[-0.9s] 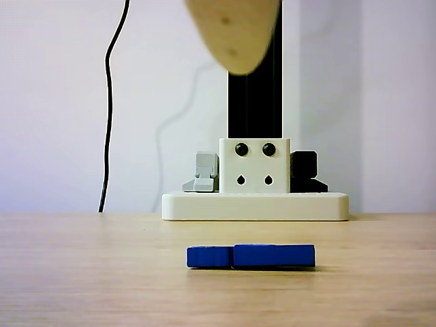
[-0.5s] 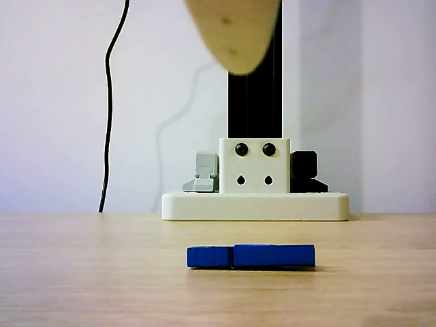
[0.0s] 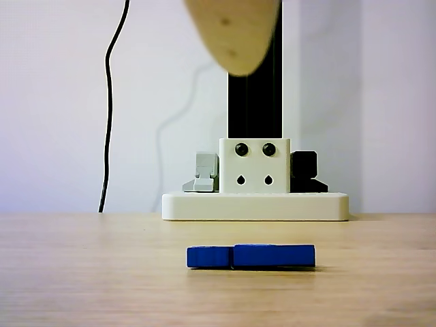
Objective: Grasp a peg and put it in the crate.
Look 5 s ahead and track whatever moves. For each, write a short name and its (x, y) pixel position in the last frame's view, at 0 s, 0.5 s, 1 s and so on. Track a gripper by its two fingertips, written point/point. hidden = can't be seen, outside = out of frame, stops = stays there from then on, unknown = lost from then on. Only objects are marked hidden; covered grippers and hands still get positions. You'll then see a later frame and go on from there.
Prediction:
blue clothes peg: (251, 256) (251, 256) (231, 255) (255, 254) (263, 254) (263, 253) (266, 220) (265, 80) (246, 12) (247, 64) (249, 116)
white robot gripper: (240, 74)/(240, 68) (241, 175)/(241, 163) (247, 160)/(247, 132) (248, 209)/(248, 176) (246, 254)/(246, 226) (245, 268)/(245, 251) (250, 239)/(244, 228) (264, 122)/(237, 109) outside outside (270, 139)/(234, 129)

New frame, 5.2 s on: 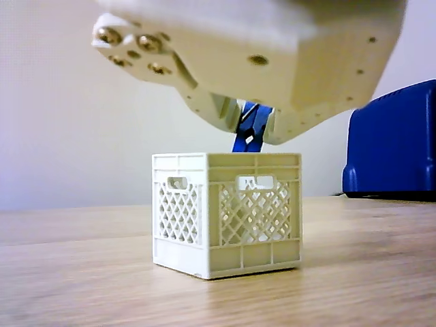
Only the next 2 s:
blue clothes peg: (249, 136) (230, 180) hidden hidden hidden
white robot gripper: (270, 139)/(234, 129) (270, 140)/(183, 120) (262, 97)/(205, 81) (253, 54)/(228, 43) (247, 19)/(247, 12)

